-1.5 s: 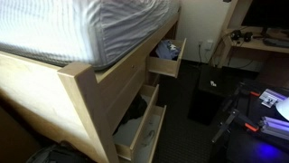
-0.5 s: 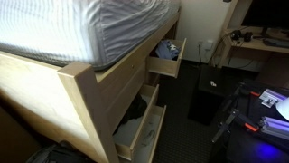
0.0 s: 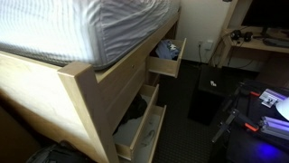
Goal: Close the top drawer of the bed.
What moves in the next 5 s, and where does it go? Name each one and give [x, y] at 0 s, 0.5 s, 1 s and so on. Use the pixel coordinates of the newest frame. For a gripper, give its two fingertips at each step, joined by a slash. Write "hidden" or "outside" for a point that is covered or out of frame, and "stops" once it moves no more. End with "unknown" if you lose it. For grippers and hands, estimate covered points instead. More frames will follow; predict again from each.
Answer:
gripper: [228, 0]/[226, 1] [235, 14]/[226, 11] [236, 20]/[227, 17] [237, 31]/[225, 27] [238, 39]/[225, 36] [240, 49]/[226, 47] [244, 62]/[232, 61] [254, 62]/[244, 60] [266, 60]/[257, 59] [261, 60]/[252, 58] [240, 56]/[233, 57]

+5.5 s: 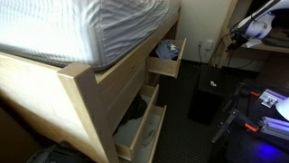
gripper: [233, 49]/[227, 52] [231, 51]/[225, 54] [223, 51]/[217, 56] [222, 54]/[217, 59] [216, 53]/[212, 58] [196, 44]/[193, 49] [195, 39]/[192, 44] [200, 50]/[197, 54] [203, 56]/[200, 60] [194, 61]/[192, 65] [194, 56]/[191, 60]

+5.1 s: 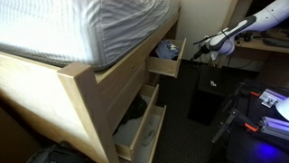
wooden drawer with blue clothes: [167, 58] [167, 58] [167, 58] [167, 58] [166, 58] [162, 57] [159, 56] stops
gripper: [194, 56]/[191, 60] [196, 56]/[192, 60] [192, 53]/[188, 57] [194, 52]/[191, 57] [192, 52]/[188, 57] [172, 43]/[169, 48] [170, 41]/[166, 46] [181, 50]/[178, 55] [179, 51]/[175, 56] [169, 53]/[166, 58] [169, 53]/[166, 58]

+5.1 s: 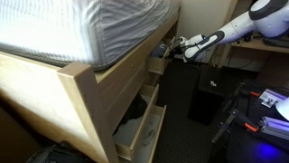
gripper: [169, 53]/[166, 58] [171, 49]/[167, 54] [171, 45]/[167, 50] [172, 52]/[168, 57] [172, 53]/[168, 59] [170, 51]/[166, 56] [170, 51]/[166, 55] [170, 55]/[166, 59] [165, 49]/[162, 55] [164, 49]/[162, 55] [166, 53]/[163, 59]

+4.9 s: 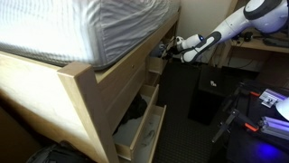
gripper: [166, 53]/[163, 59] [167, 54]/[164, 60] [166, 51]/[163, 57] [164, 50]/[161, 56] [165, 54]/[162, 60] [166, 56]/[163, 63] [164, 56]/[162, 62] [164, 56]/[161, 61] [166, 58]/[163, 63] [165, 55]/[162, 61] [164, 47]/[160, 52]

